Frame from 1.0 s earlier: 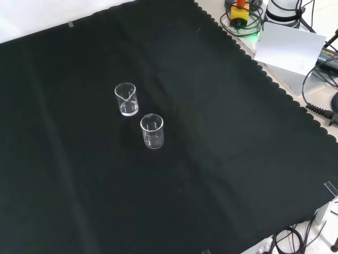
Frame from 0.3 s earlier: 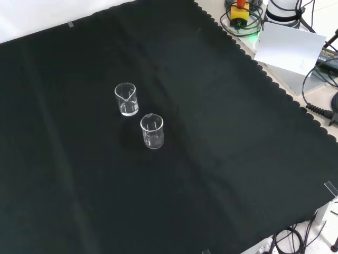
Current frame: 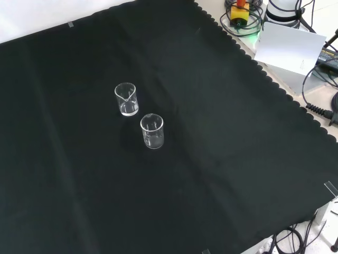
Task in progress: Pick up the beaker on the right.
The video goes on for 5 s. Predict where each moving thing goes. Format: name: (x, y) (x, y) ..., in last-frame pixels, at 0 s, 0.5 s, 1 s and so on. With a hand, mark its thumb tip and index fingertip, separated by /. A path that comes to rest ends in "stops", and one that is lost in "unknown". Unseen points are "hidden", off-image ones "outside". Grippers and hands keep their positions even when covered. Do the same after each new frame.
white five-fingered robot hand: outside outside outside (136, 15)/(101, 5) (131, 19)/(94, 5) (129, 34)/(91, 22) (132, 54)/(95, 48) (136, 66)/(100, 64) (138, 72)/(101, 72) (138, 78)/(102, 79) (140, 84)/(103, 85)

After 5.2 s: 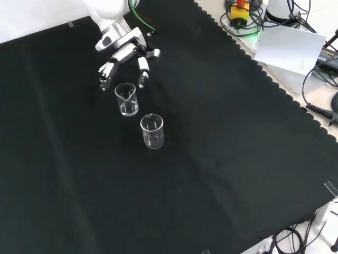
clear glass beaker: (127, 99) (127, 99) (127, 99) (127, 99) (127, 99) (127, 100) (127, 100) (127, 100) (128, 100) (126, 96) (124, 87)
white five-fingered robot hand: (140, 86)/(104, 87) (142, 88)/(106, 93) (143, 92)/(109, 96) (141, 94)/(107, 97) (140, 96)/(106, 99) (141, 97)/(107, 100) (141, 98)/(108, 101) (141, 99)/(111, 102) (142, 101)/(115, 103) (140, 98)/(114, 99) (139, 90)/(112, 91)

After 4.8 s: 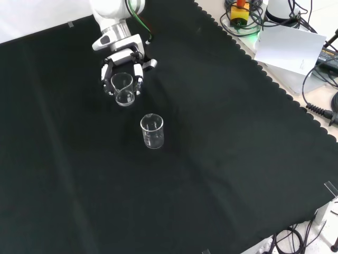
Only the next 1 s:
clear glass beaker: (123, 89) (125, 84) (128, 81)
white five-fingered robot hand: (138, 93)/(111, 93) (140, 87)/(112, 88) (145, 83)/(116, 87)

